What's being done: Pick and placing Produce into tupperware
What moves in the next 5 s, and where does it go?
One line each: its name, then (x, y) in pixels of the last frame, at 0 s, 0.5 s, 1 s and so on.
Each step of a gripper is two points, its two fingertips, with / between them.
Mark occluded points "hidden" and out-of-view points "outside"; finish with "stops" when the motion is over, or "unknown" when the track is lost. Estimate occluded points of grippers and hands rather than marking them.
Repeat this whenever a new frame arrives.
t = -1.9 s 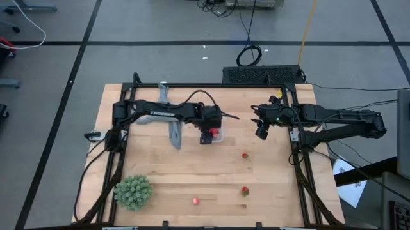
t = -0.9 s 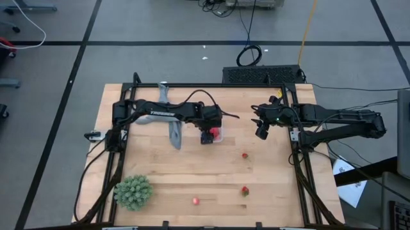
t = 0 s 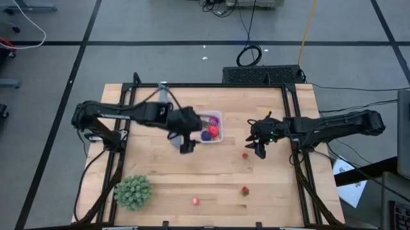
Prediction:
robot's left gripper: (200, 127)/(200, 142) (197, 140)/(197, 157) (195, 139)/(195, 156) stops
robot's right gripper: (245, 146)/(246, 141) (246, 157)/(246, 151) (245, 156)/(245, 151) (245, 157)/(245, 151) (243, 154)/(243, 149) (249, 154)/(247, 148) (251, 156)/(247, 151) stops

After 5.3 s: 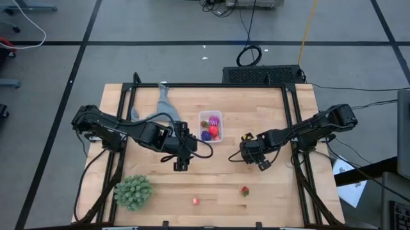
robot's left gripper: (194, 139)/(194, 156) (194, 139)/(194, 156) (194, 139)/(194, 156) (188, 131)/(189, 147) (173, 111)/(175, 126) (155, 91)/(161, 105) (151, 89)/(160, 103) (152, 90)/(160, 104) (153, 90)/(161, 104) (161, 102)/(168, 116) (187, 155)/(188, 171)
robot's right gripper: (250, 159)/(247, 153) (250, 159)/(247, 153) (250, 158)/(248, 154) (242, 153)/(241, 149) (222, 135)/(221, 130) (216, 123)/(216, 118) (212, 129)/(211, 124) (212, 130)/(211, 124) (207, 124)/(207, 117) (219, 117)/(220, 108) (244, 109)/(248, 101)

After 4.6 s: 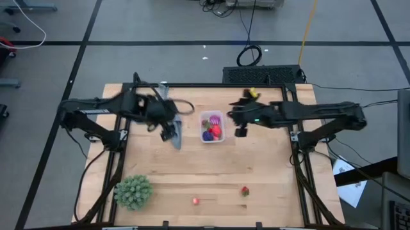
robot's left gripper: (169, 112)/(175, 126) (188, 169)/(188, 186) (193, 189)/(192, 205) (196, 191)/(195, 207) (197, 193)/(197, 209) (197, 195)/(197, 211) (197, 196)/(197, 208) (196, 195)/(196, 201) (194, 161)/(194, 168) (196, 125)/(197, 131) (190, 131)/(191, 137)
robot's right gripper: (228, 113)/(230, 105) (245, 109)/(249, 101) (241, 110)/(244, 102) (239, 109)/(242, 101) (238, 109)/(241, 100) (238, 109)/(241, 100) (238, 109)/(241, 100) (238, 109)/(241, 100) (239, 106)/(242, 98) (245, 96)/(249, 88) (245, 96)/(249, 88)

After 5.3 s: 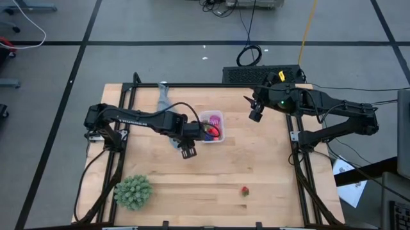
robot's left gripper: (189, 135)/(191, 142) (188, 134)/(191, 145) (187, 134)/(190, 145) (188, 133)/(191, 144) (189, 134)/(192, 144) (191, 137)/(193, 147) (192, 138)/(193, 146) (192, 139)/(193, 144) (193, 131)/(194, 136) (207, 121)/(208, 126) (210, 126)/(211, 131)

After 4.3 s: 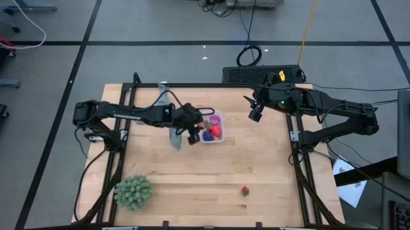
small pink fruit: (201, 125) (204, 126) (206, 127) stops
robot's left gripper: (202, 122)/(204, 128) (210, 123)/(211, 129) (210, 127)/(211, 133) (210, 126)/(212, 133) (209, 106)/(211, 117) (174, 95)/(180, 106) (173, 103)/(178, 114) stops
robot's right gripper: (245, 96)/(249, 87) (244, 95)/(249, 87) (244, 96)/(249, 87) (244, 96)/(249, 87) (245, 103)/(248, 95) (250, 152)/(248, 144) (252, 179)/(249, 171) (252, 185)/(248, 178) (254, 183)/(251, 176) (251, 184)/(247, 177) (249, 187)/(246, 180)

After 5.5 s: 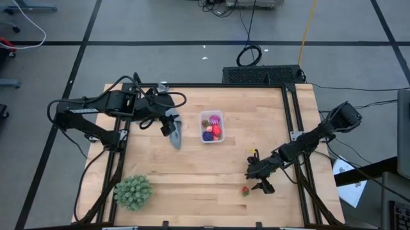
large leafy strawberry: (245, 191) (245, 191) (244, 191) (243, 191) (243, 191) (242, 190) (242, 190) (242, 189) (242, 188) (241, 186) (242, 176)
robot's right gripper: (251, 190)/(246, 180) (250, 190)/(245, 180) (247, 192)/(242, 182) (248, 192)/(242, 182) (247, 193)/(241, 183) (244, 194)/(239, 184) (244, 194)/(240, 184) (247, 192)/(244, 184) (248, 190)/(245, 183) (247, 187)/(244, 181) (242, 182)/(240, 176)

